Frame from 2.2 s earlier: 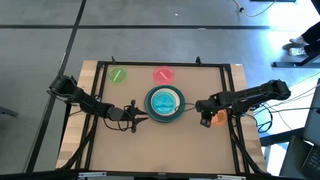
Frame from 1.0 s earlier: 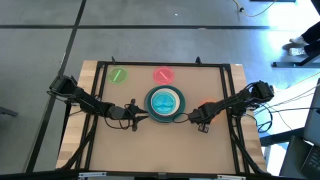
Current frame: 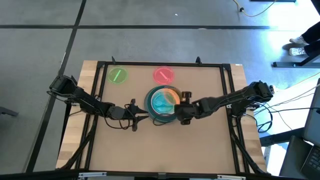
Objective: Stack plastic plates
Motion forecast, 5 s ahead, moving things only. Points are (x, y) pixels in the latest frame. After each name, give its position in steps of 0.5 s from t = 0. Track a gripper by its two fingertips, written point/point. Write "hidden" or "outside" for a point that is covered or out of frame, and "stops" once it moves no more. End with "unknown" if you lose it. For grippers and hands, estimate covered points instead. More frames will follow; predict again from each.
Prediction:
orange translucent plate: (169, 100) (162, 101) (165, 100) stops
green translucent plate: (118, 75) (118, 75) (118, 75) (118, 75) (118, 75) (118, 75) (118, 75) (118, 74) (119, 74) (128, 76) (147, 92)
robot's left gripper: (148, 113)/(149, 116) (148, 113)/(149, 116) (148, 113)/(149, 116) (149, 112)/(149, 116) (143, 104)/(144, 108) (128, 87)/(129, 90) (124, 81)/(126, 84) (122, 80)/(124, 82) (123, 81)/(123, 81) (130, 81)/(130, 81) (146, 96)/(146, 96)
robot's right gripper: (179, 106)/(179, 105) (167, 112)/(167, 112) (170, 110)/(170, 109) (168, 114)/(168, 109) (176, 131)/(174, 125) (175, 125)/(174, 119) (175, 121)/(174, 116) stops

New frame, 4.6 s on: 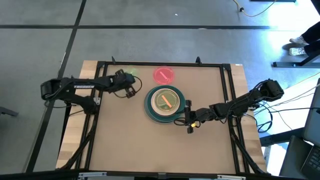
green translucent plate: (130, 76) (150, 94) (159, 98) (166, 101) stops
robot's left gripper: (132, 82)/(132, 82) (147, 100)/(147, 100) (155, 112)/(155, 112) (161, 110)/(161, 110) (161, 109)/(161, 110) (160, 101)/(161, 105) (154, 75)/(156, 79) (152, 73)/(154, 75) (154, 72)/(157, 74) (155, 73)/(157, 75) (156, 71)/(156, 71)

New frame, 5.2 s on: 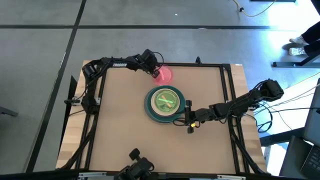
pink translucent plate: (162, 75) (162, 67) (165, 86) (166, 99) stops
robot's left gripper: (155, 69)/(155, 69) (155, 61)/(155, 61) (161, 81)/(161, 81) (162, 87)/(162, 88) (161, 85)/(161, 88) (150, 91)/(150, 95) (136, 94)/(136, 98) (131, 94)/(131, 97) (129, 97)/(129, 97) stops
robot's right gripper: (176, 120)/(176, 114) (176, 120)/(176, 114) (176, 120)/(176, 114) (176, 120)/(176, 114) (175, 122)/(174, 117) (182, 114)/(181, 109) (186, 106)/(186, 101) (189, 104)/(189, 102) (199, 104)/(199, 104) stops

